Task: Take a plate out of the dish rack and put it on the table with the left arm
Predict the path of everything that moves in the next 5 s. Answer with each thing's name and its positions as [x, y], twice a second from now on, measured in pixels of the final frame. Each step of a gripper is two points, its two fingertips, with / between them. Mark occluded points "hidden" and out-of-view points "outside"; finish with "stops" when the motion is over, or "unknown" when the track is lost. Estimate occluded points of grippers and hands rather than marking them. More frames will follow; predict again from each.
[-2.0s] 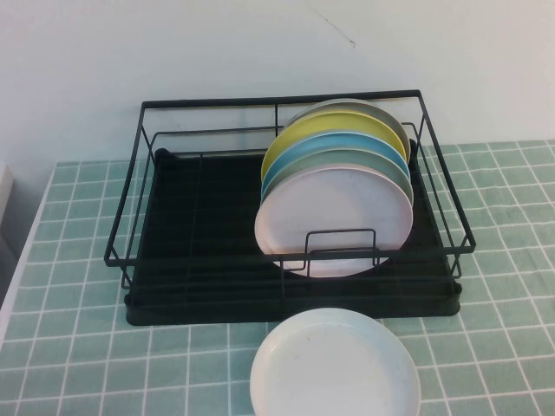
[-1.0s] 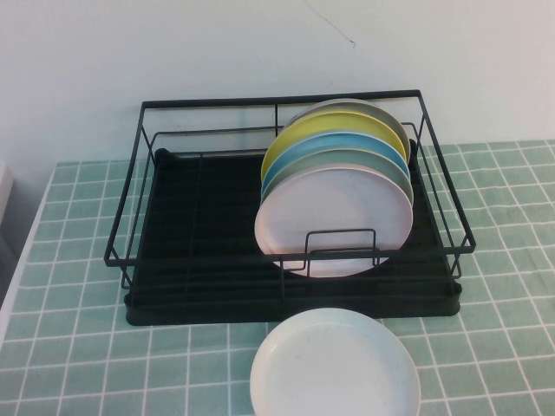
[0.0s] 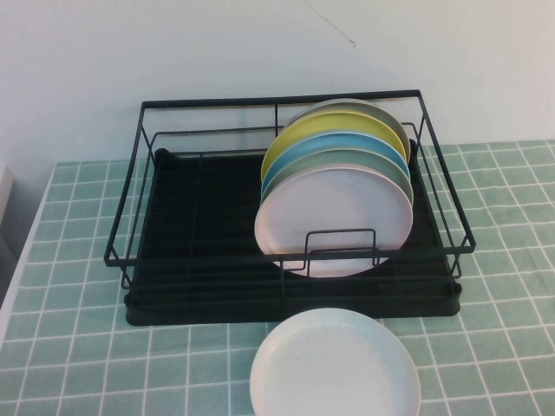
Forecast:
robot's left gripper: outside outside outside outside outside outside outside outside [141, 221]/[141, 221] [209, 157]/[231, 180] [246, 184]/[262, 209]

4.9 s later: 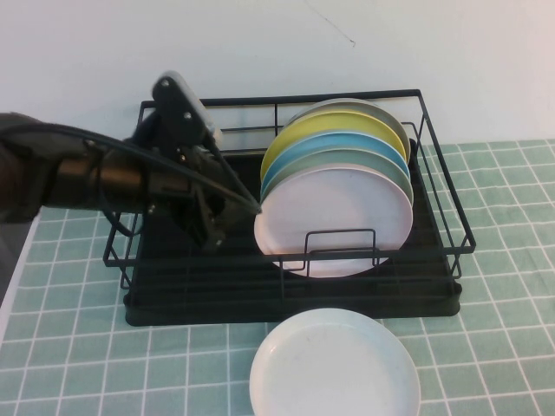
pink plate: [334, 220] [334, 220] [335, 220] [337, 222] [333, 222] [329, 185] [335, 118] [332, 251] [331, 329] [334, 361] [336, 380]
sage green plate: [336, 204] [336, 204] [340, 206] [347, 208] stops
robot's left gripper: [237, 181]/[254, 206] [265, 186]/[282, 211] [270, 188]/[289, 210] [283, 189]/[302, 211] [278, 203]/[283, 209] [265, 176]/[268, 180] [245, 74]/[249, 78] [232, 251]/[236, 253] [245, 357]/[249, 357] [246, 360]/[259, 360] [198, 279]/[226, 286]

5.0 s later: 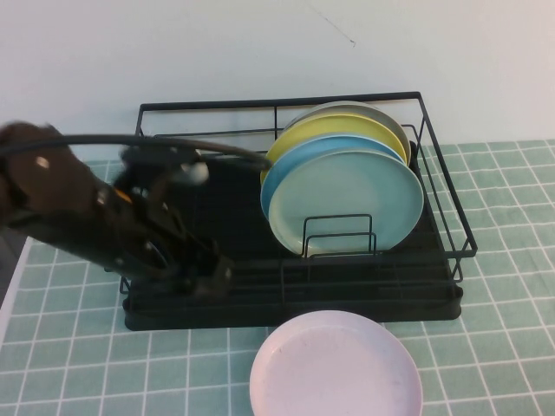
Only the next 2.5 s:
robot's left gripper: [198, 279]/[226, 286] [104, 218]/[105, 219] [47, 364]/[47, 364] outside outside outside

